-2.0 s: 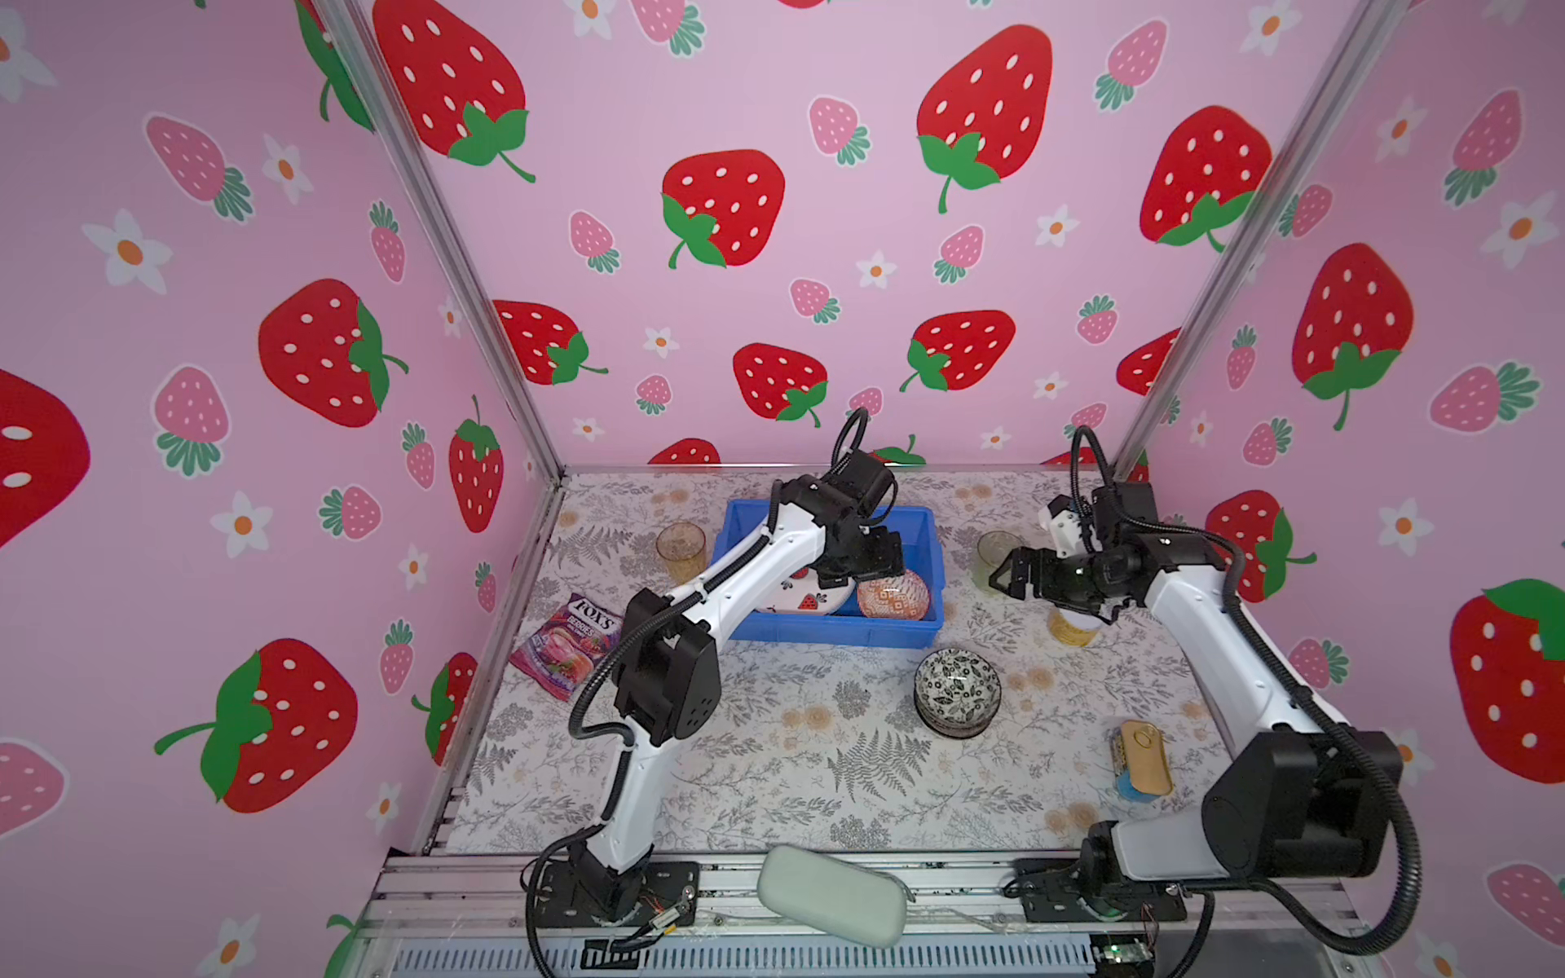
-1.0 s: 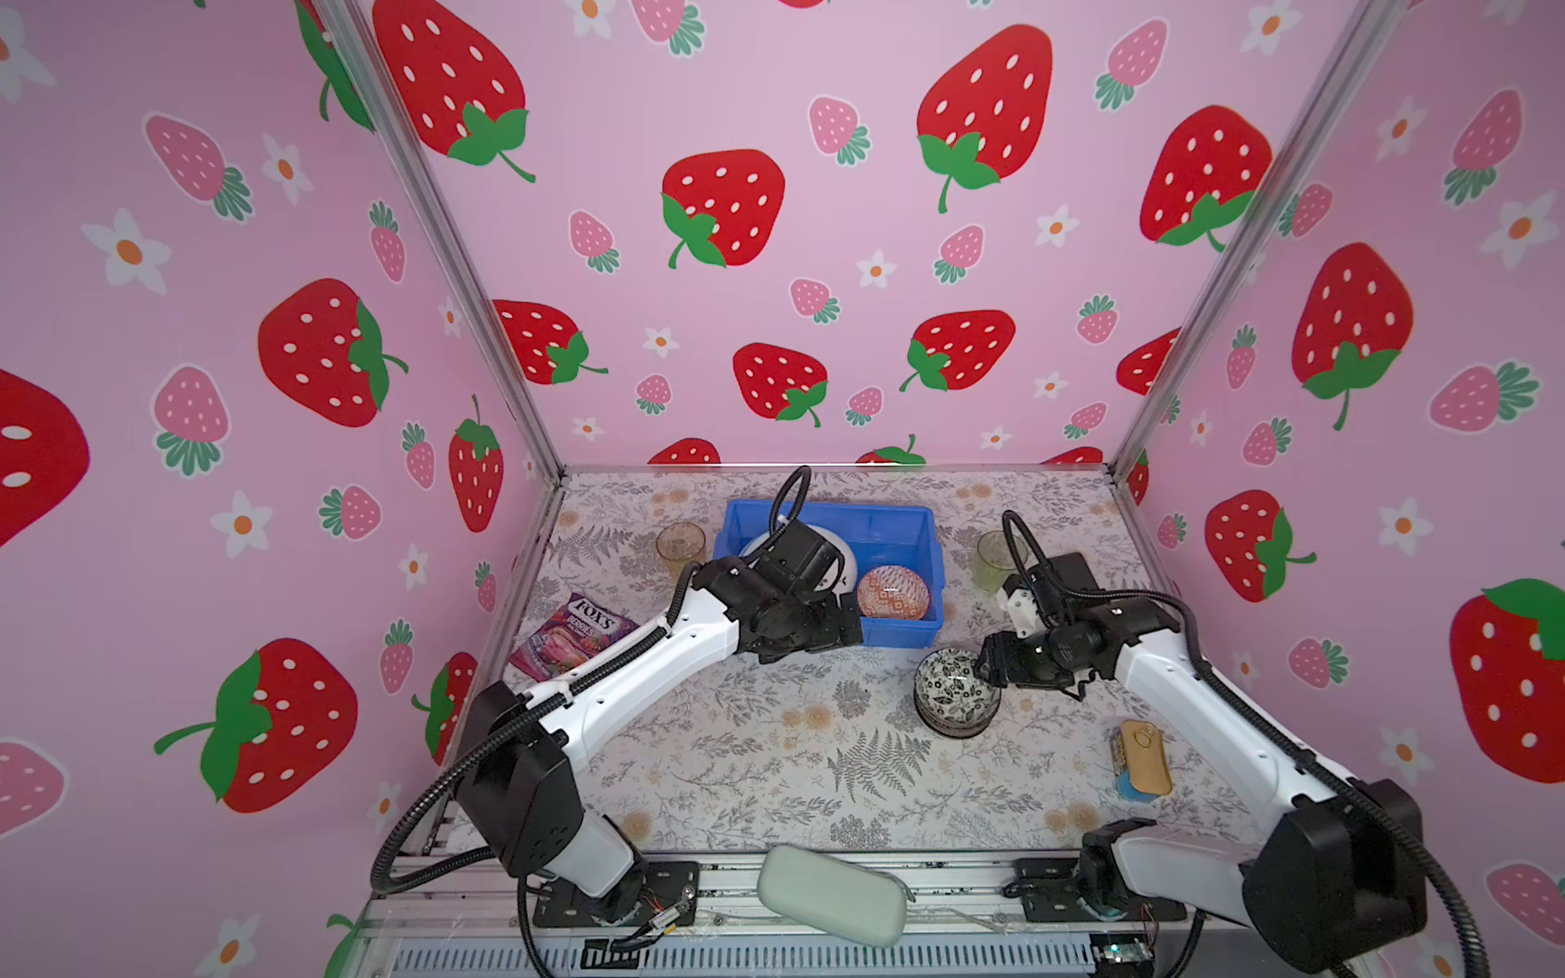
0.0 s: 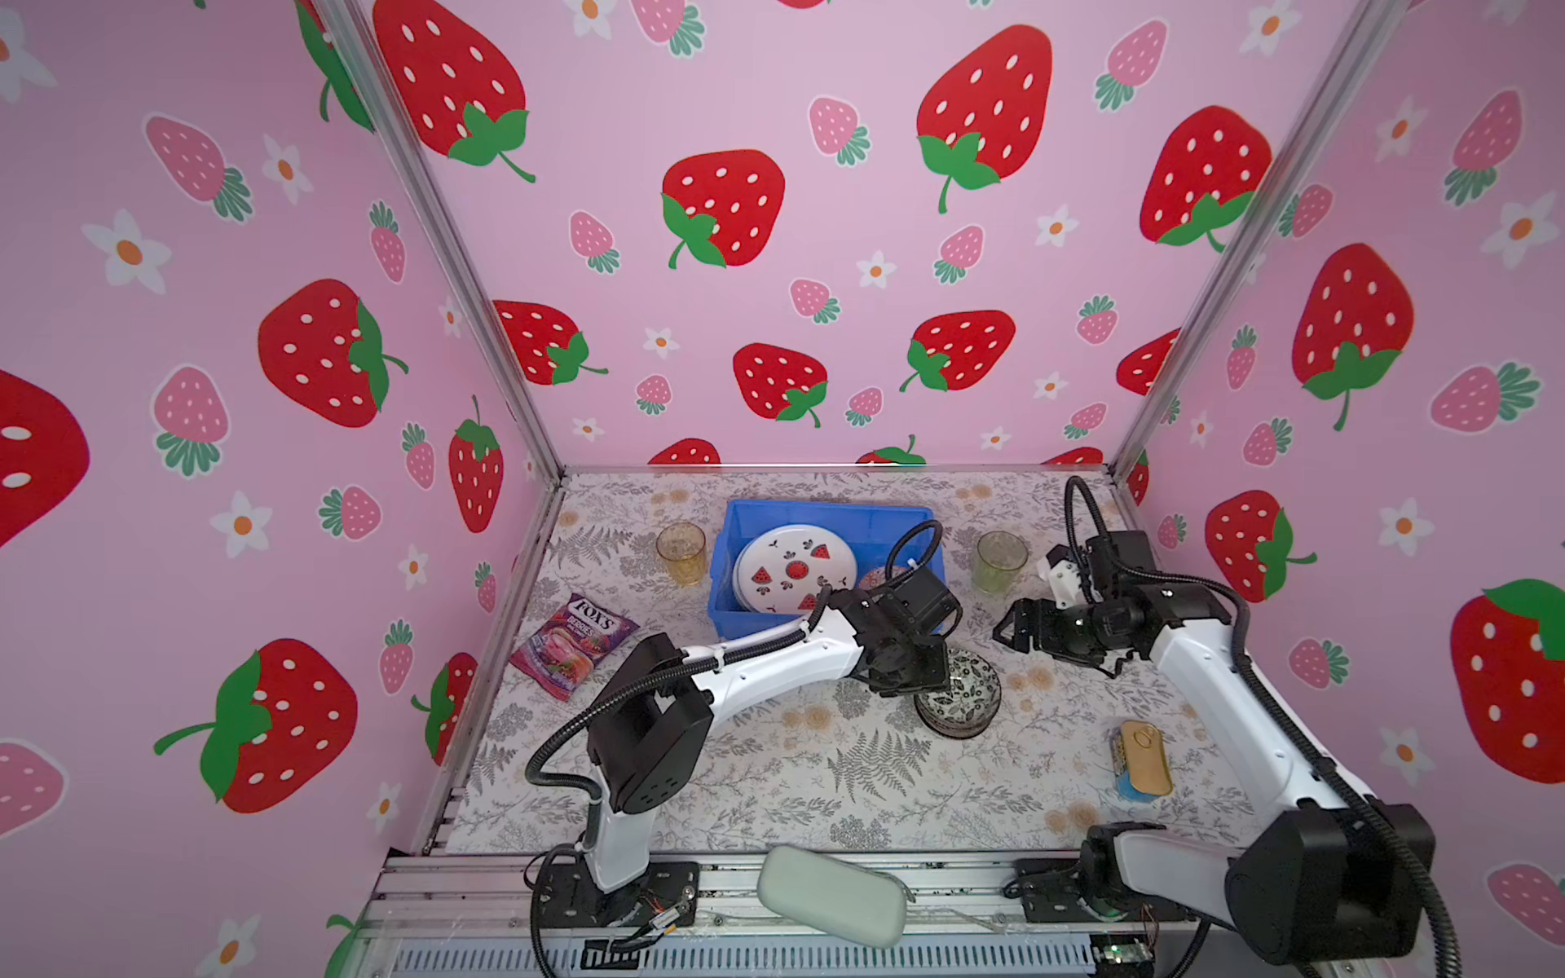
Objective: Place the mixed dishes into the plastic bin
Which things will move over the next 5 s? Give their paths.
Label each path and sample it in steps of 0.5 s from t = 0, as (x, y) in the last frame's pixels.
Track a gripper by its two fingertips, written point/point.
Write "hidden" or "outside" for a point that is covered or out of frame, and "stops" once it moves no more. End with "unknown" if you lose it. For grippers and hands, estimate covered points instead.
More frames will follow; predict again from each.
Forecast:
black and white leaf-patterned bowl: (956, 687) (959, 689) (966, 692) (968, 692) (959, 677) (915, 589) (890, 575) (895, 582) stops
robot's left gripper: (916, 686)/(949, 682) (923, 691)/(940, 689) (931, 694)/(934, 694) (932, 691)/(934, 691) (916, 676)/(919, 676) (876, 596)/(879, 595) (856, 579)/(858, 579) (862, 586)/(865, 586) stops
robot's right gripper: (996, 634)/(1039, 647) (999, 633)/(1042, 646) (999, 632)/(1042, 645) (1000, 618)/(1042, 631) (997, 604)/(1038, 616) (993, 584)/(1032, 597) stops

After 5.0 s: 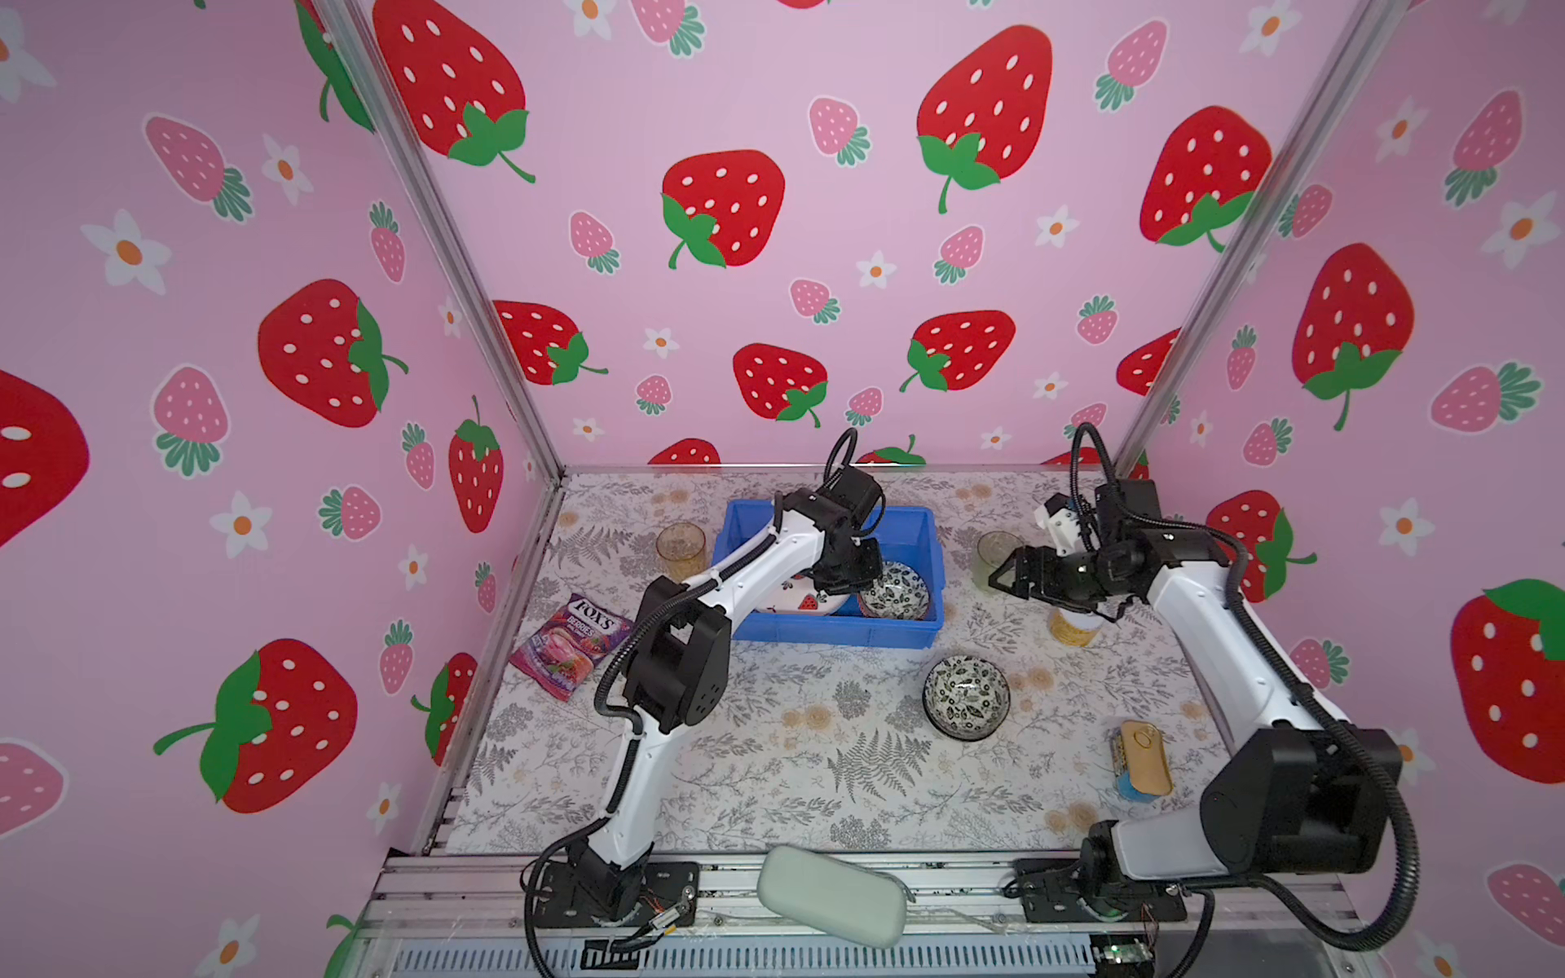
black and white leaf-patterned bowl: (966, 694) (966, 694) (966, 694) (966, 694) (966, 694) (966, 694) (963, 686) (962, 667) (957, 655) stops
robot's left gripper: (862, 589)/(872, 587) (860, 587)/(877, 584) (865, 582)/(882, 578) (866, 590)/(883, 586) (867, 566)/(885, 561) (851, 601)/(870, 595) (838, 621)/(874, 609) (857, 650)/(909, 638) (899, 660)/(941, 654) (909, 656)/(928, 654) (912, 661)/(916, 661)
robot's right gripper: (992, 580)/(1031, 594) (991, 583)/(1030, 596) (990, 641)/(1031, 653) (988, 670)/(1019, 676) (991, 675)/(1013, 678) (996, 684)/(1007, 685) (1000, 688)/(1002, 689) (998, 666)/(999, 666) (990, 656)/(991, 656) (984, 651)/(986, 651) (977, 648)/(984, 648)

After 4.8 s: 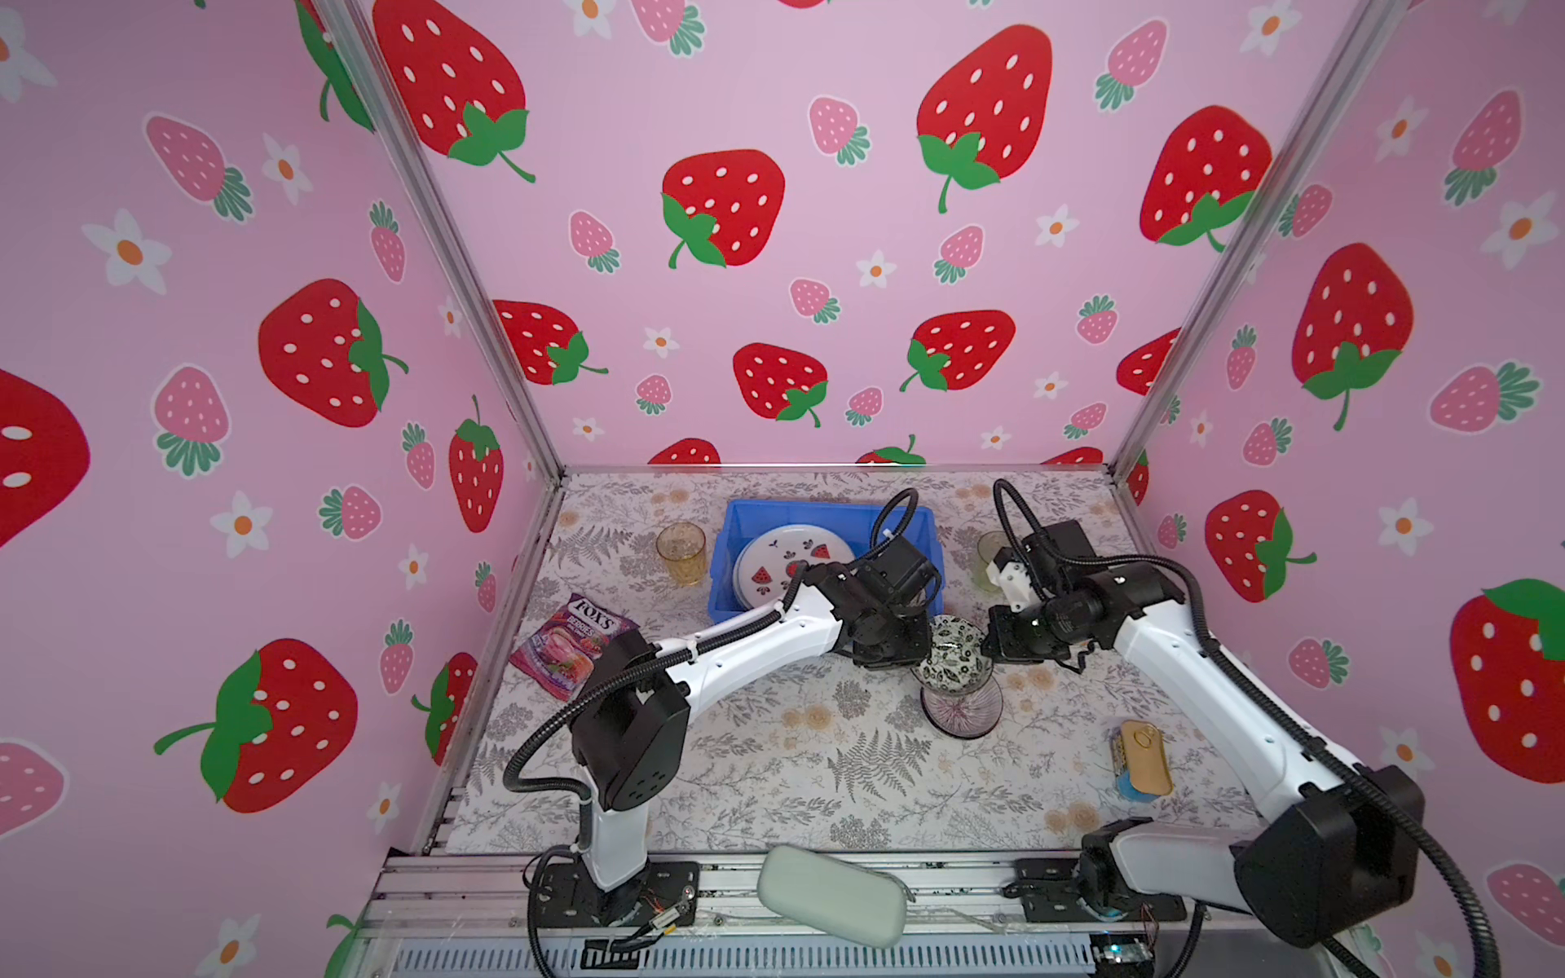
black and white leaf-patterned bowl: (951, 653) (942, 658) (917, 630) (898, 598) (895, 586) (894, 580) (894, 583) stops
robot's left gripper: (915, 658)/(923, 657) (908, 663)/(912, 663) (882, 647)/(886, 647) (862, 594)/(867, 594) (866, 587)/(870, 587) (860, 583)/(864, 583) (866, 590)/(870, 589) (864, 586)/(883, 584) (860, 584)/(895, 580) (863, 566)/(903, 561) (866, 583)/(905, 577)
robot's right gripper: (983, 651)/(985, 651) (966, 636)/(986, 637) (984, 616)/(1009, 621) (984, 614)/(1009, 620) (985, 613)/(1009, 619) (986, 613)/(1010, 618) (987, 616)/(1011, 622) (986, 618)/(1013, 624) (987, 624)/(1014, 630) (992, 646)/(1019, 652) (990, 654)/(1017, 660)

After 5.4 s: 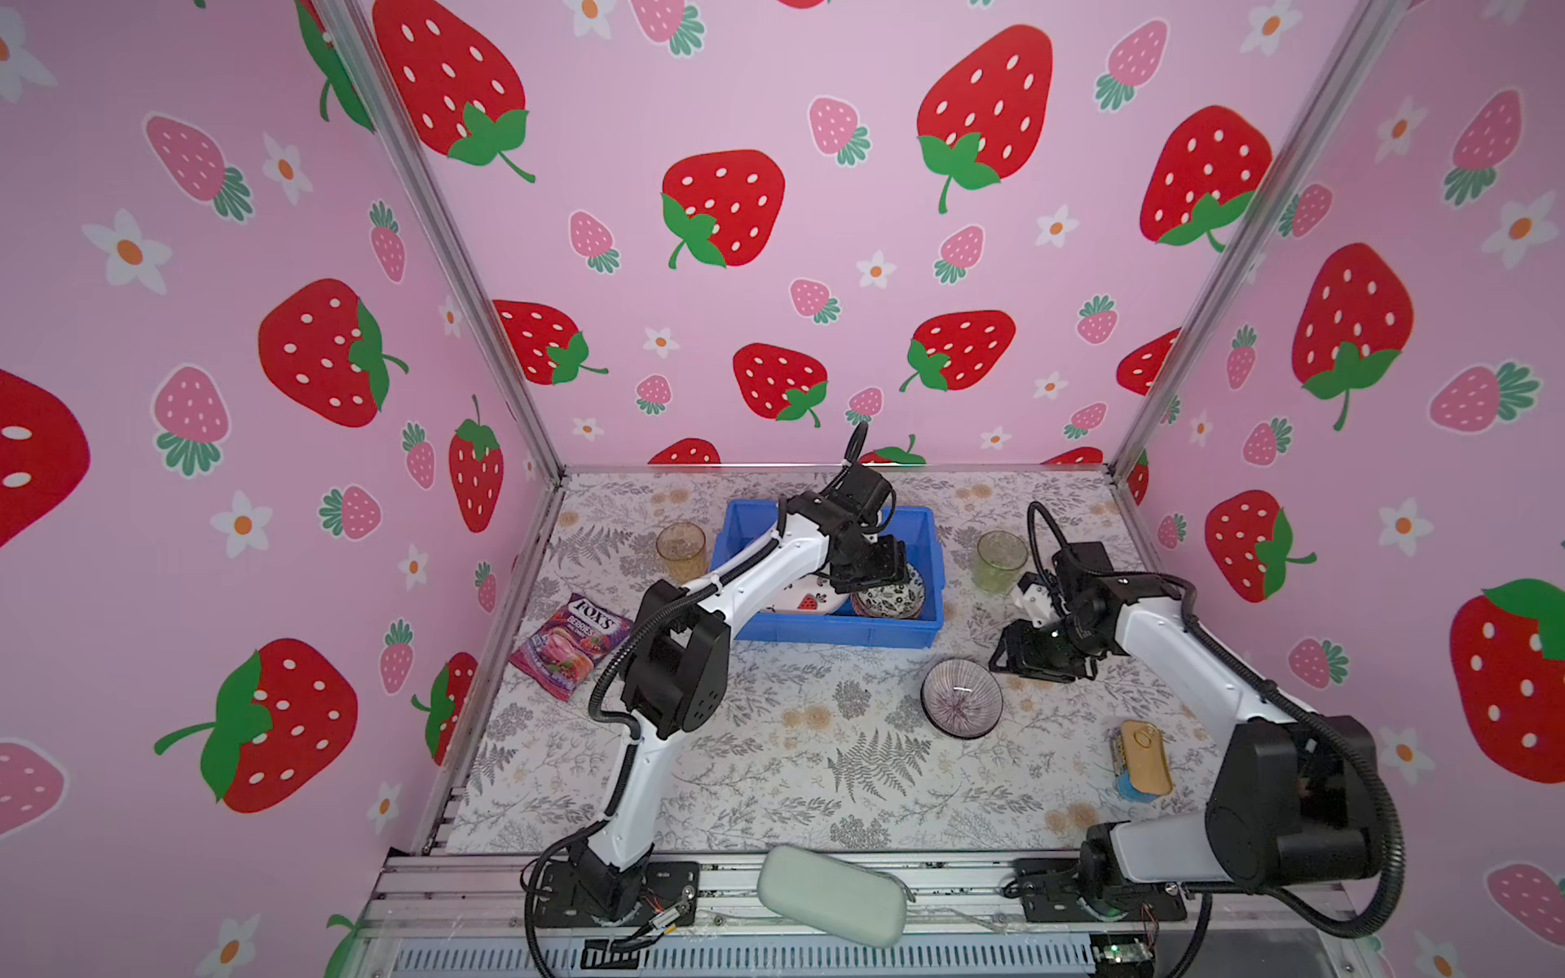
mauve striped bowl: (961, 697) (961, 697) (961, 697) (961, 697) (957, 689) (959, 685) (959, 685) (957, 676) (955, 666) stops
robot's left gripper: (871, 586)/(910, 579) (876, 585)/(914, 578) (867, 566)/(907, 558) (854, 585)/(894, 576) (855, 590)/(895, 581) (856, 600)/(896, 591) (858, 602)/(898, 594) (859, 608)/(899, 600) (891, 640)/(935, 637) (895, 660)/(937, 660) (907, 651)/(930, 651)
robot's right gripper: (991, 667)/(1018, 674) (986, 673)/(1011, 677) (982, 681)/(1000, 682) (986, 688)/(995, 689) (991, 682)/(996, 683) (991, 679)/(998, 680) (988, 681)/(998, 682) (993, 685)/(995, 685) (989, 662)/(991, 662) stops

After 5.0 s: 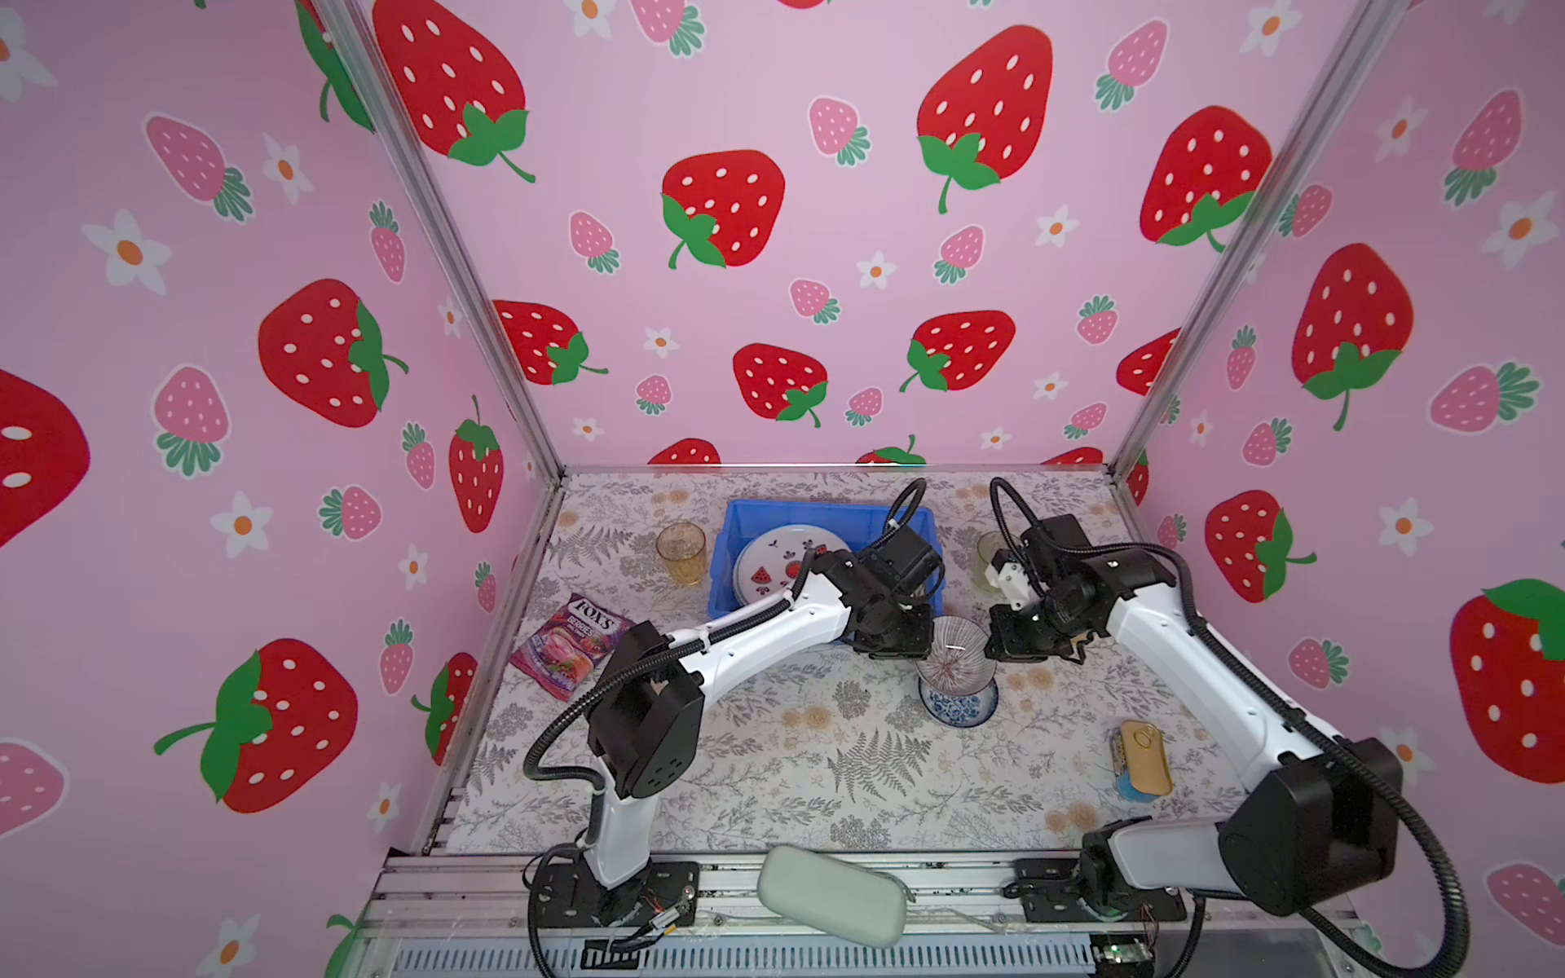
mauve striped bowl: (954, 655) (949, 660) (931, 650) (906, 606) (885, 567) (886, 577) stops
robot's left gripper: (907, 651)/(930, 651) (916, 653)/(921, 653) (907, 656)/(911, 657) (869, 589)/(873, 589) (847, 566)/(851, 566) (857, 578)/(860, 577) (859, 579)/(862, 579) (859, 578)/(874, 577) (861, 567)/(882, 566) (863, 569)/(885, 567) (865, 584)/(886, 581)
robot's right gripper: (988, 654)/(990, 654) (985, 654)/(986, 654) (973, 648)/(996, 649) (985, 603)/(1038, 613) (979, 619)/(1029, 631) (978, 624)/(1028, 637) stops

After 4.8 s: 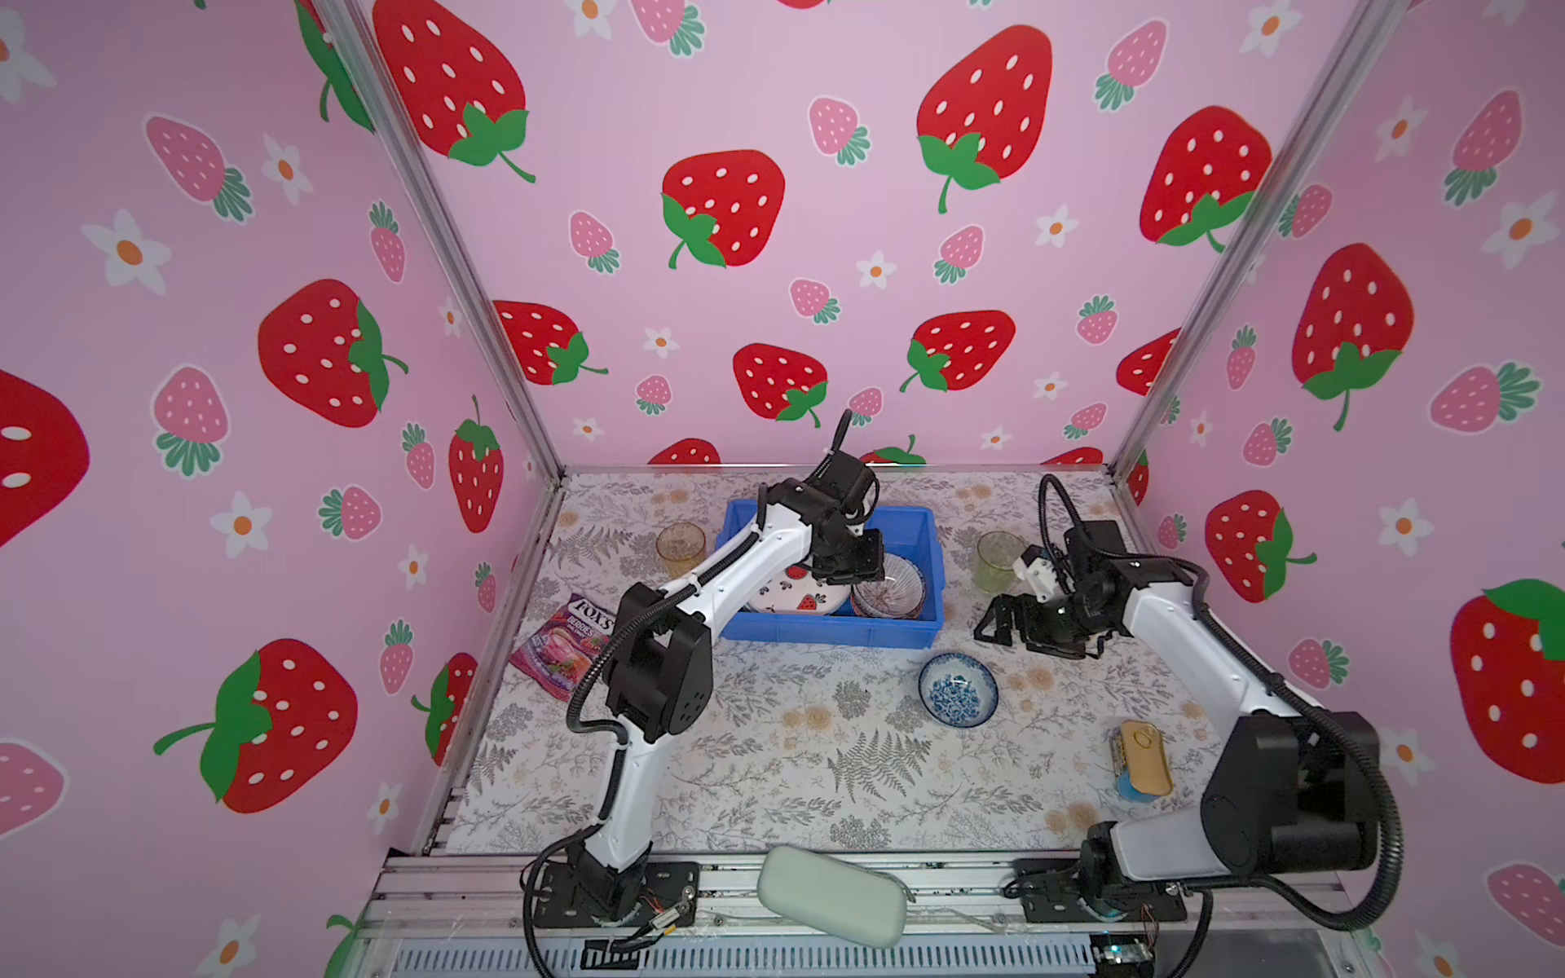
blue and white floral bowl: (959, 689) (959, 689) (959, 689) (959, 689) (959, 689) (959, 689) (961, 687) (957, 662) (937, 651) (928, 646) (919, 641)
robot's left gripper: (864, 578)/(885, 576) (867, 583)/(888, 581) (870, 587)/(890, 585) (870, 577)/(891, 574) (850, 581)/(880, 577) (822, 599)/(880, 591) (824, 612)/(882, 603) (853, 638)/(914, 633) (871, 639)/(921, 636) (880, 638)/(901, 637) (884, 636)/(888, 636)
robot's right gripper: (977, 634)/(1026, 647) (977, 639)/(1025, 652) (980, 659)/(1027, 672) (976, 678)/(1012, 687) (978, 684)/(993, 687) (980, 683)/(987, 685) (984, 691)/(985, 691) (986, 662)/(988, 662) (962, 644)/(964, 644) (954, 645)/(956, 645) (946, 634)/(948, 634)

